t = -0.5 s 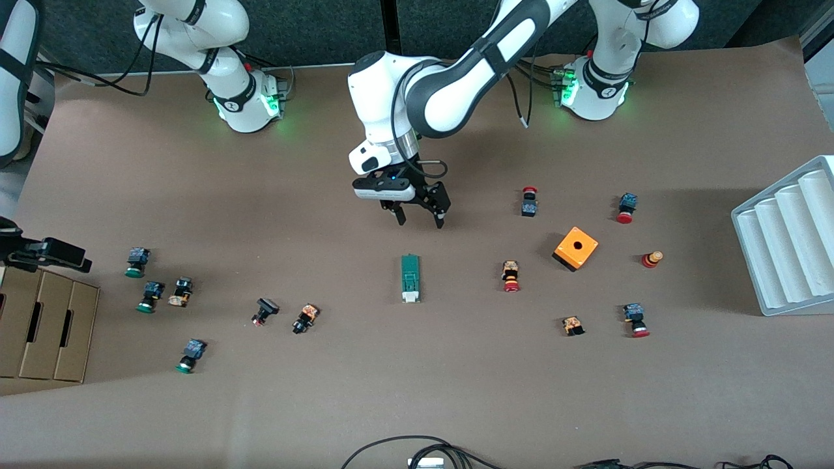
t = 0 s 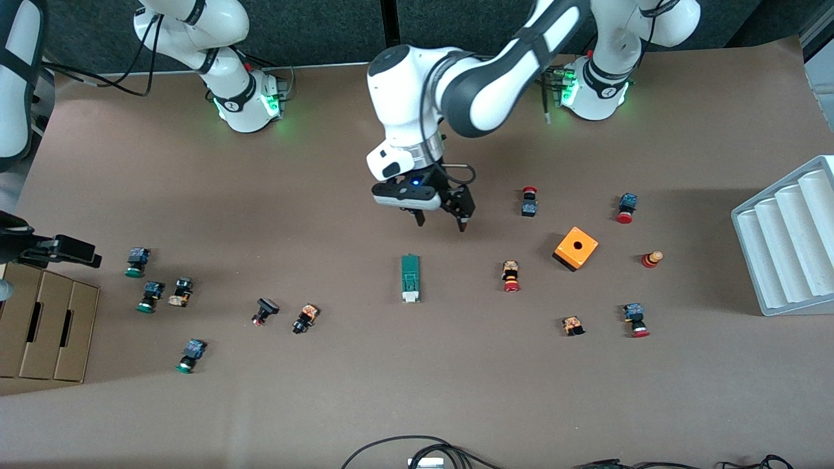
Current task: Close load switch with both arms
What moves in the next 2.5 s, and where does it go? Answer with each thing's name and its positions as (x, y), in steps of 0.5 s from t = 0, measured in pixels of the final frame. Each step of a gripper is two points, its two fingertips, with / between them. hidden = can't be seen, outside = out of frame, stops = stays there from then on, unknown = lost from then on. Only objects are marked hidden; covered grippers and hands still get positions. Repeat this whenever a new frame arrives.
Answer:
robot's left gripper: (424, 225)/(462, 229) (448, 221)/(492, 227) (487, 210)/(535, 217) (557, 213)/(613, 215) (677, 203)/(737, 203) (737, 196)/(797, 196)

